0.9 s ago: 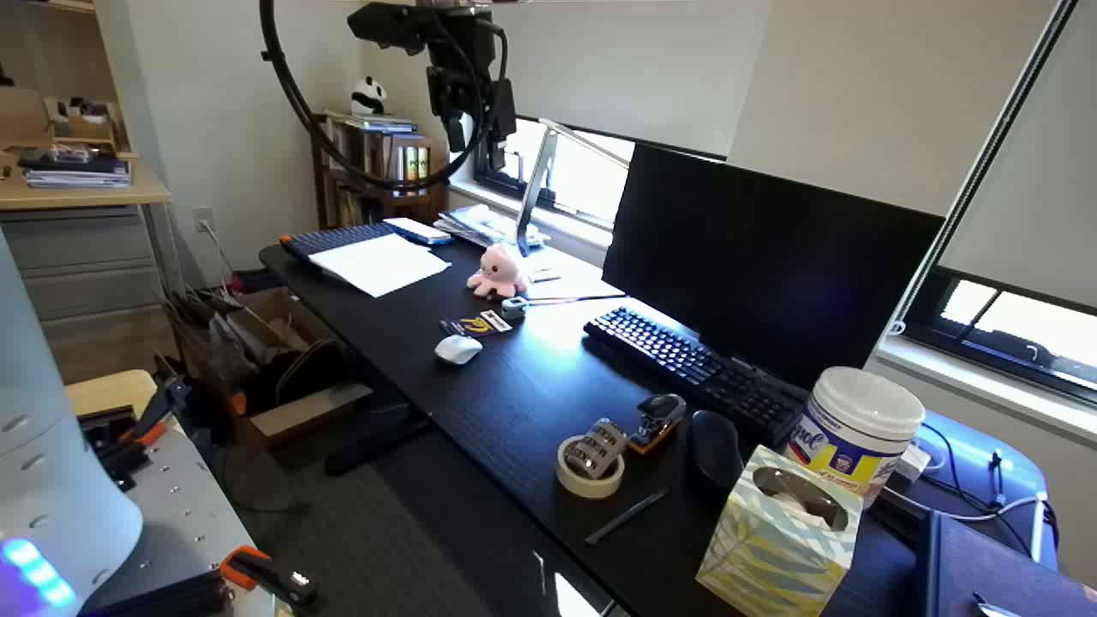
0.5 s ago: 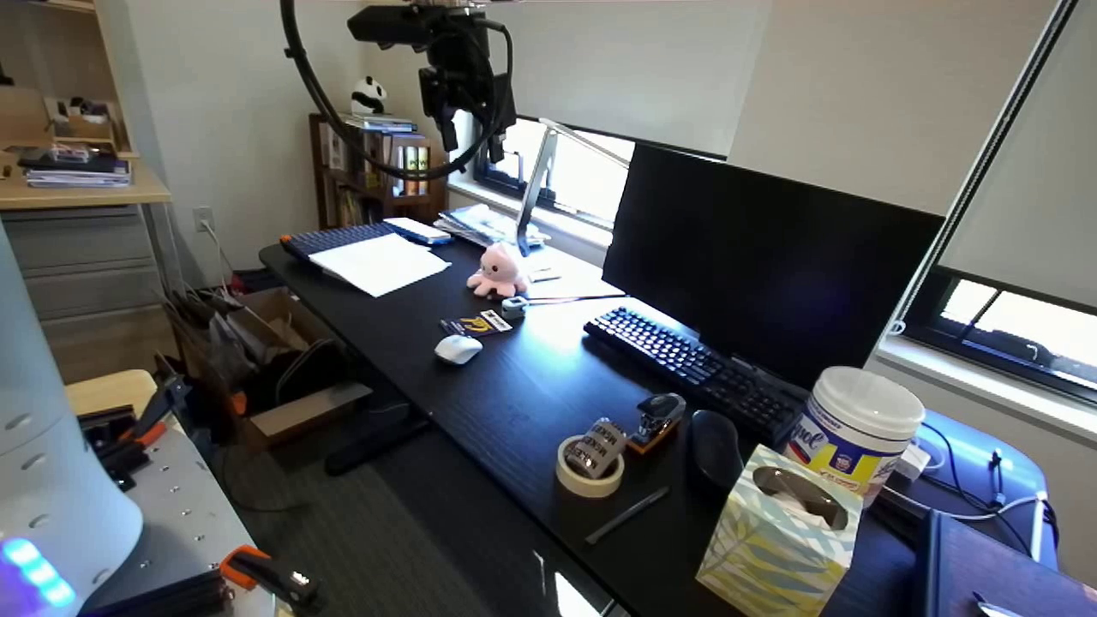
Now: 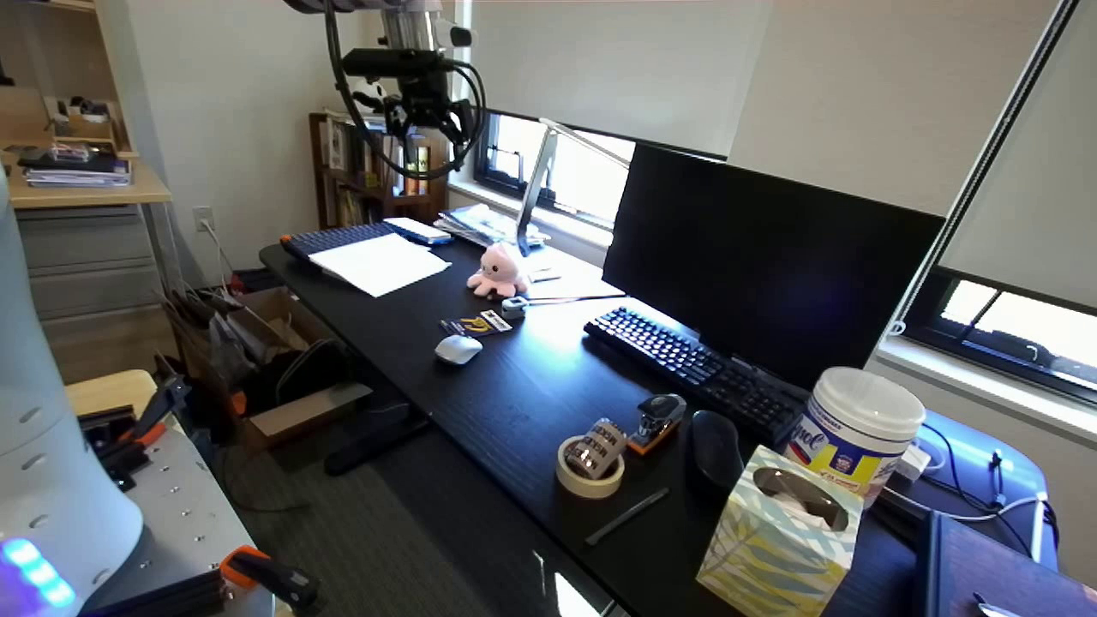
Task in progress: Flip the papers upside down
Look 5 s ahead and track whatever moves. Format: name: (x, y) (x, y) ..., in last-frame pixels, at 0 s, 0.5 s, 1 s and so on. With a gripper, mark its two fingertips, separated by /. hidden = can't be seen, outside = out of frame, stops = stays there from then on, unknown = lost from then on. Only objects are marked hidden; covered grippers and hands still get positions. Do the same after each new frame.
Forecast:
gripper: (459, 167)/(415, 163) (455, 171)/(412, 167) (421, 224)/(377, 222) (405, 261)/(364, 265) (396, 265)/(356, 269) (369, 269)/(329, 276) (378, 270)/(343, 287) (380, 274)/(352, 292) (377, 277)/(365, 286) (367, 284)/(365, 285) (364, 265)/(362, 266)

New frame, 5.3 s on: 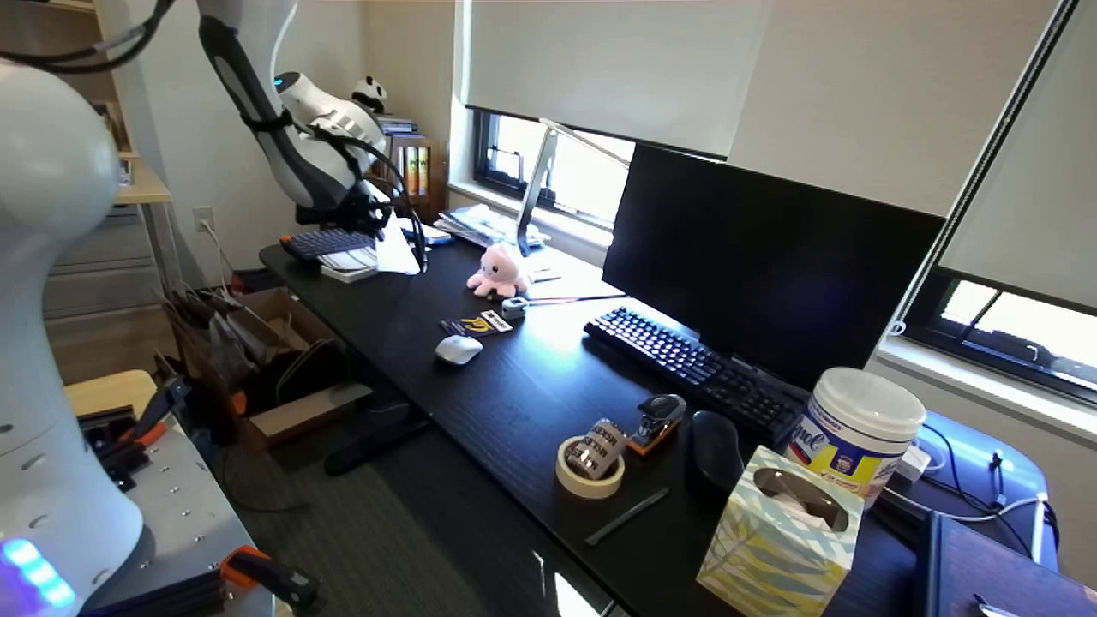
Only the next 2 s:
white sheets of paper: (391, 240) (417, 243) (417, 240) (439, 238) (436, 267)
gripper: (383, 239)/(380, 239) (407, 241)/(404, 240) (410, 234)/(408, 232) (416, 273)/(414, 271) (404, 294)/(400, 289)

